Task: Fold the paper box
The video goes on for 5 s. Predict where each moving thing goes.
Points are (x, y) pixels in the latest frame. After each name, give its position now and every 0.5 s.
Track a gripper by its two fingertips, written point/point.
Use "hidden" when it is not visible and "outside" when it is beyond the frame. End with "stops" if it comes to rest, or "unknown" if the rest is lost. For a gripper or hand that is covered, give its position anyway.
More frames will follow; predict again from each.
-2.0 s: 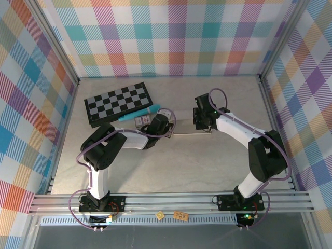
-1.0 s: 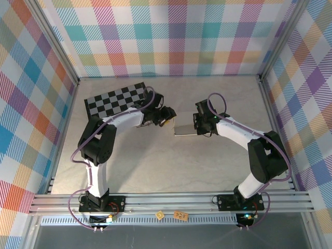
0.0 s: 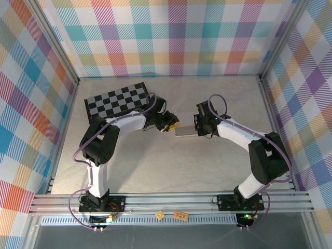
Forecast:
robot's left gripper: (176, 127)/(179, 124) (176, 128)/(178, 127) (175, 130)/(177, 129) (174, 130)/(176, 129) (173, 131)/(175, 130) (173, 131)/(175, 130) (172, 131)/(175, 130) (167, 130)/(173, 127) (166, 128)/(172, 126) (165, 127)/(171, 125) (167, 131)/(172, 129)
robot's right gripper: (196, 125)/(196, 125) (196, 126)/(196, 128) (197, 119)/(204, 132) (211, 114)/(220, 121) (206, 121)/(213, 126) (204, 124)/(210, 128) (204, 125)/(209, 128) (205, 124)/(211, 128) (205, 126)/(211, 129) (206, 129)/(210, 131) (206, 129)/(210, 131)

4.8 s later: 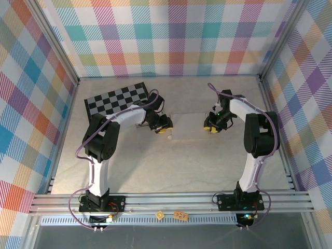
white paper box: (189, 126) (190, 126) (191, 126) (191, 126) (191, 126) (190, 126) (189, 126) (189, 124) (188, 120) (188, 118) (188, 123)
robot's left gripper: (165, 131)/(171, 128) (170, 130)/(173, 129) (172, 129)/(173, 128) (173, 128)/(173, 128) (173, 128)/(173, 128) (171, 131)/(171, 131) (169, 131)/(169, 131) (169, 129)/(169, 129) (165, 125)/(168, 122) (161, 117)/(165, 110) (155, 118)/(163, 105)
robot's right gripper: (206, 129)/(210, 131) (206, 130)/(209, 131) (206, 130)/(209, 131) (207, 130)/(208, 131) (206, 130)/(209, 131) (204, 121)/(213, 127) (203, 122)/(210, 131) (203, 121)/(206, 127) (203, 120)/(205, 125) (204, 115)/(206, 120) (204, 120)/(205, 125)

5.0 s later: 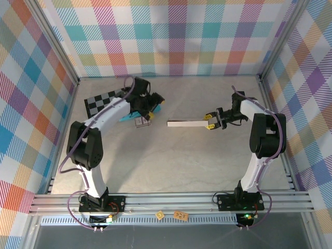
white paper box: (188, 123) (188, 128) (189, 131) (189, 132) (189, 133) (189, 136) (188, 139) (186, 141) stops
robot's left gripper: (154, 115)/(163, 104) (169, 123)/(176, 134) (178, 129)/(181, 143) (180, 131)/(182, 139) (180, 134)/(182, 141) (180, 132)/(182, 140) (182, 135)/(183, 140) (178, 140)/(179, 145) stops
robot's right gripper: (204, 120)/(205, 126) (204, 129)/(206, 133) (205, 129)/(207, 134) (205, 129)/(207, 134) (204, 128)/(207, 134) (204, 128)/(206, 133) (205, 125)/(209, 136) (217, 114)/(223, 121) (207, 135)/(214, 145) (199, 135)/(203, 141) (200, 133)/(206, 140)

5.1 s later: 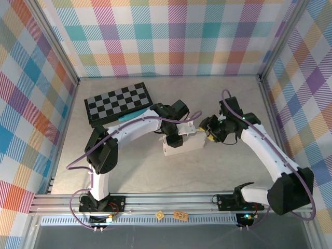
white paper box: (184, 142) (184, 142) (185, 142) (172, 141) (173, 140) stops
robot's left gripper: (177, 140)/(178, 144) (177, 140)/(178, 144) (177, 140)/(178, 144) (162, 141)/(163, 148) (161, 140)/(162, 146) (163, 138)/(164, 144) stops
robot's right gripper: (201, 128)/(207, 135) (211, 128)/(214, 127) (206, 136)/(210, 133) (201, 129)/(205, 127) (193, 125)/(197, 122) (199, 131)/(202, 127) (197, 128)/(200, 125) (196, 127)/(199, 125) stops

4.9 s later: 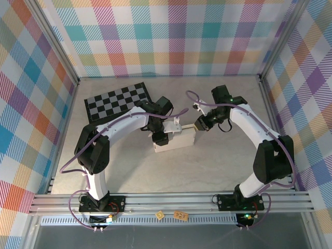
white paper box: (174, 139) (174, 138) (173, 138) (173, 138) (172, 138) (171, 138) (169, 138) (168, 138) stops
robot's left gripper: (164, 138)/(165, 143) (164, 137)/(165, 143) (165, 137)/(166, 142) (165, 137)/(166, 142) (164, 137)/(166, 142) (164, 137)/(166, 142) (165, 135)/(167, 141) (165, 134)/(167, 140) (165, 134)/(168, 139) (166, 133)/(168, 139) (164, 129)/(169, 136)
robot's right gripper: (195, 127)/(197, 125) (195, 126)/(195, 126) (194, 126)/(194, 126) (193, 127)/(194, 126) (193, 127)/(193, 127) (193, 128)/(193, 128) (190, 128)/(190, 128) (188, 127)/(188, 127) stops

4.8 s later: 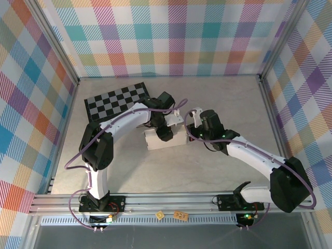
robot's left gripper: (165, 132)/(168, 138) (165, 126)/(170, 133) (144, 121)/(151, 124) (137, 131)/(142, 132) (141, 132)/(144, 133) (143, 133)/(143, 133) (144, 134)/(144, 134) (145, 135)/(146, 135) (147, 136)/(147, 136) stops

